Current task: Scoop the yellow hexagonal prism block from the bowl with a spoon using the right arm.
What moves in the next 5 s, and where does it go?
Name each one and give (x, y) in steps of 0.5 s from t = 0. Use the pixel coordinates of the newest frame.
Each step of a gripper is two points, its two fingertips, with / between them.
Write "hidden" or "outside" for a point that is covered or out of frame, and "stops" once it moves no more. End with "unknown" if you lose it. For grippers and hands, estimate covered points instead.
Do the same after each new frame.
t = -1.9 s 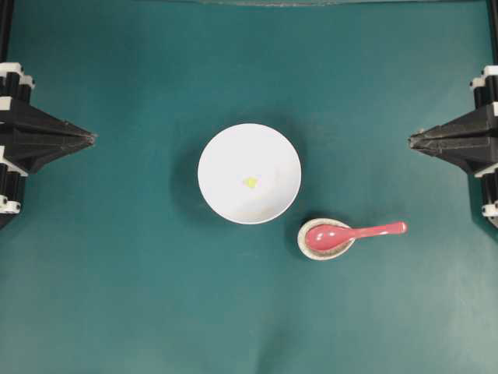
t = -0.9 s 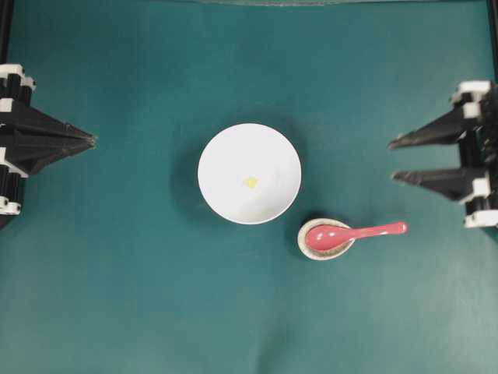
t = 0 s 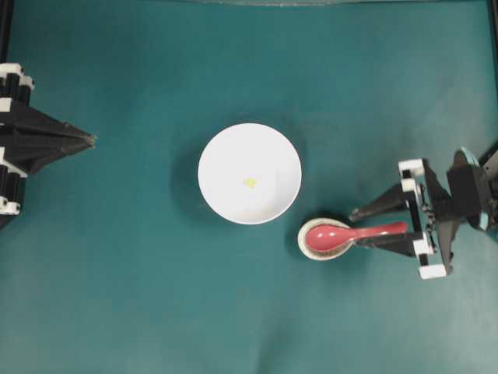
robot's right gripper: (364, 250)/(356, 206) (375, 250)/(368, 207) (371, 254)/(365, 213) (368, 246)/(365, 221) (369, 250)/(364, 224) (371, 244)/(368, 218) (371, 250)/(366, 214) (373, 252)/(368, 213) (365, 252)/(360, 213) (368, 251)/(362, 213) (368, 249)/(363, 220)

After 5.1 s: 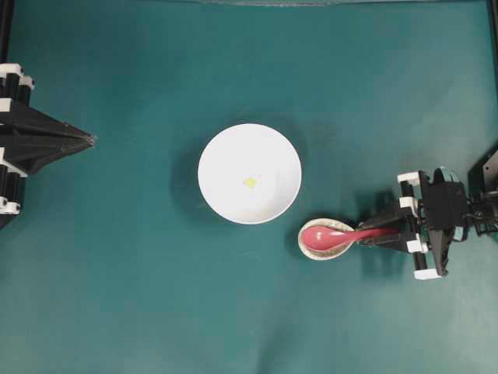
red soup spoon: (345, 236) (343, 236) (339, 237) (315, 204) (297, 188) (289, 181) (285, 181) (281, 181) (267, 178) (254, 169) (246, 165)
yellow hexagonal block: (250, 182) (250, 182) (250, 182) (250, 182) (250, 182) (249, 182) (248, 181) (246, 180) (234, 174) (221, 165) (215, 160)
robot's right gripper: (368, 248)/(364, 221) (368, 248)/(363, 221) (364, 249)/(358, 220) (338, 217)/(336, 188) (317, 195)/(317, 166) (310, 187)/(311, 160) (307, 190)/(308, 162) (298, 188)/(298, 161) (281, 184)/(282, 158) (265, 175)/(266, 149) (259, 171)/(260, 144)

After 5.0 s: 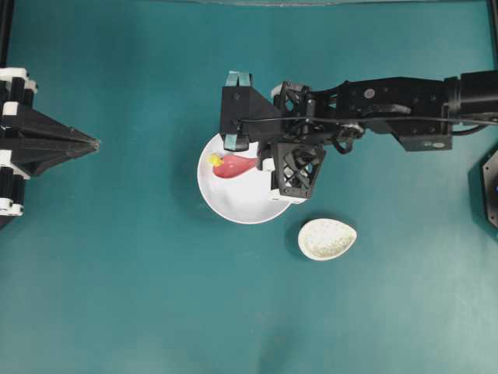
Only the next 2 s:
red soup spoon: (246, 164) (249, 157) (268, 144) (275, 140) (281, 136)
yellow hexagonal block: (215, 160) (219, 158) (239, 142) (247, 137) (254, 133)
robot's right gripper: (258, 171)/(260, 144) (262, 167)/(264, 139) (288, 159)/(291, 128) (306, 153)/(308, 121) (305, 152)/(308, 121)

